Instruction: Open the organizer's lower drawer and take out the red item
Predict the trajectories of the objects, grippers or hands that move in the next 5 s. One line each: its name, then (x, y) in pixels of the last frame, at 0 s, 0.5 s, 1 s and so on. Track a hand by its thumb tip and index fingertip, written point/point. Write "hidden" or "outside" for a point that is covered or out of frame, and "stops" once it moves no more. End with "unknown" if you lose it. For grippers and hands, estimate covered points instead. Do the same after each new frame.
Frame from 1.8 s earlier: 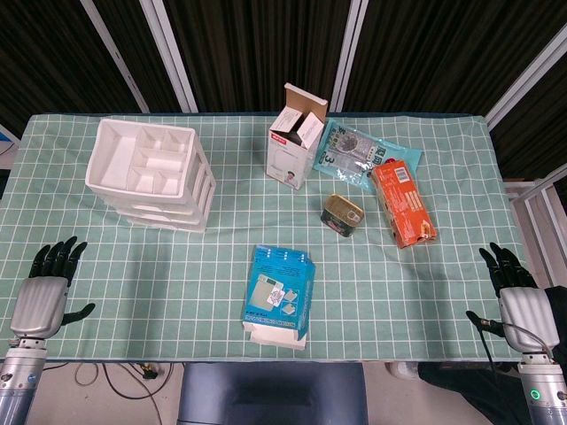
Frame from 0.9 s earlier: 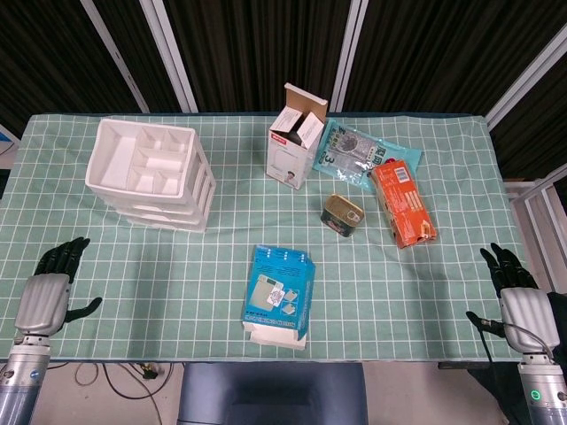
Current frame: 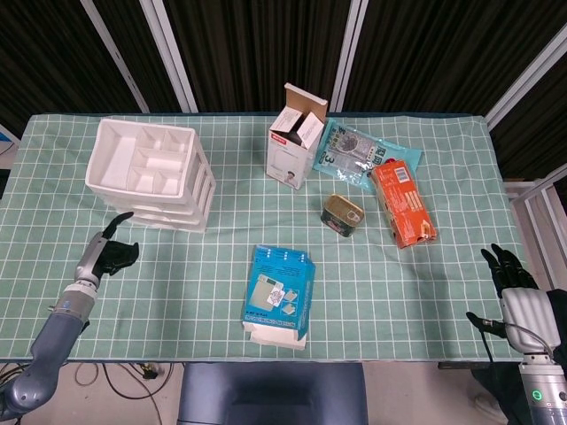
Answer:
clear plastic drawer: (152, 182) (152, 182) (152, 182) (153, 182) (152, 187) (152, 194) (152, 201) (152, 202) (152, 202) (152, 202) (151, 211)
left robot hand: (136, 243)/(133, 213) (150, 238)/(149, 211) (156, 234)/(155, 209) (160, 232)/(159, 209) (162, 234)/(164, 212) (159, 241)/(163, 220) (154, 258)/(157, 231) (140, 263)/(143, 229) (138, 253)/(143, 220) (141, 244)/(148, 216) (143, 254)/(152, 230)

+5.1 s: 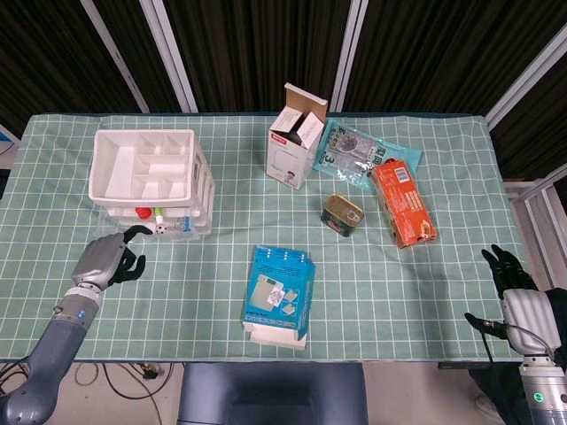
clear plastic drawer: (151, 212) (150, 226) (149, 231) stops
small red item: (144, 212) (143, 226) (142, 229) (142, 230) stops
left robot hand: (144, 256)/(152, 233) (144, 271)/(154, 248) (147, 282)/(151, 242) (140, 263)/(148, 230) (129, 236)/(141, 213) (133, 237)/(147, 219) (132, 239)/(143, 222) (130, 238)/(138, 223) stops

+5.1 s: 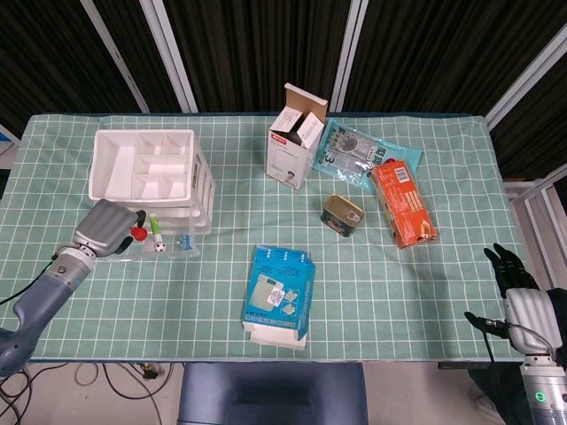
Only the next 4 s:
small red item: (139, 234) (141, 234) (146, 233) (153, 267) (152, 302) (161, 300) (168, 293) stops
left robot hand: (132, 237)/(140, 227) (134, 237)/(142, 227) (139, 237)/(148, 226) (145, 271)/(156, 260) (145, 304)/(156, 294) (155, 303)/(167, 291) (155, 301)/(170, 283) (153, 302)/(172, 274) (103, 309)/(107, 256)

